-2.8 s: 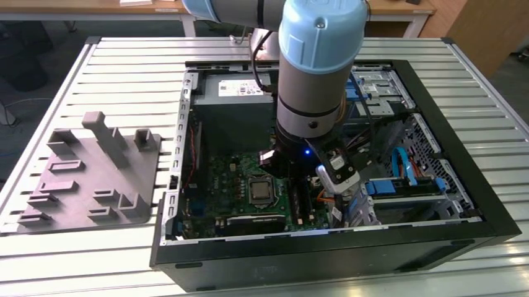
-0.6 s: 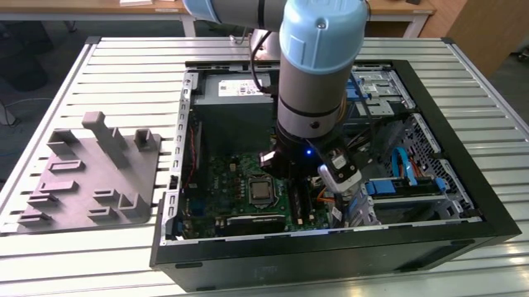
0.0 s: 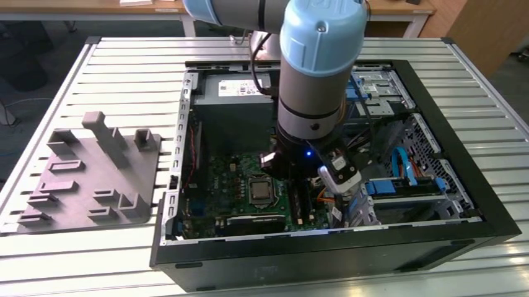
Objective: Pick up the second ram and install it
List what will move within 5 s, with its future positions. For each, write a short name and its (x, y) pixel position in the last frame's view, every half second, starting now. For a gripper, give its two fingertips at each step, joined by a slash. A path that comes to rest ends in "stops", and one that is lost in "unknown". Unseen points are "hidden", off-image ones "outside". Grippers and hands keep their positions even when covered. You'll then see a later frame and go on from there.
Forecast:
gripper: (301, 188)/(299, 188) (302, 188)/(300, 188) (302, 188)/(300, 188) (303, 188)/(300, 188) (305, 186)/(299, 187) (306, 181)/(300, 181) (307, 173)/(301, 174) (305, 169)/(305, 169) stops

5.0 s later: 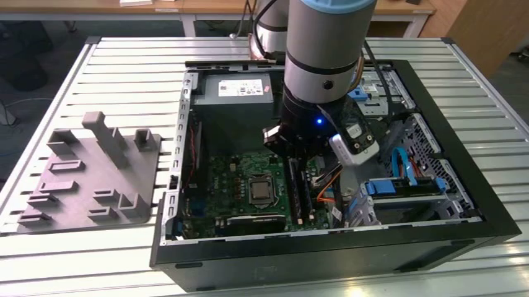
gripper: (305, 168)/(305, 168) (304, 169)/(304, 169) (302, 166)/(302, 166) (299, 164)/(299, 164) (297, 161)/(297, 161) stops

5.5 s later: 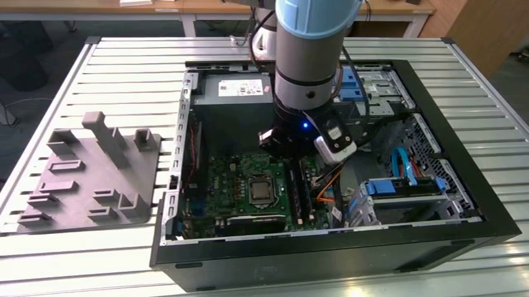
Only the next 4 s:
gripper: (297, 168)/(297, 168) (299, 178)/(299, 178) (301, 188)/(301, 188) (302, 194)/(302, 194) (302, 197)/(302, 197) stops

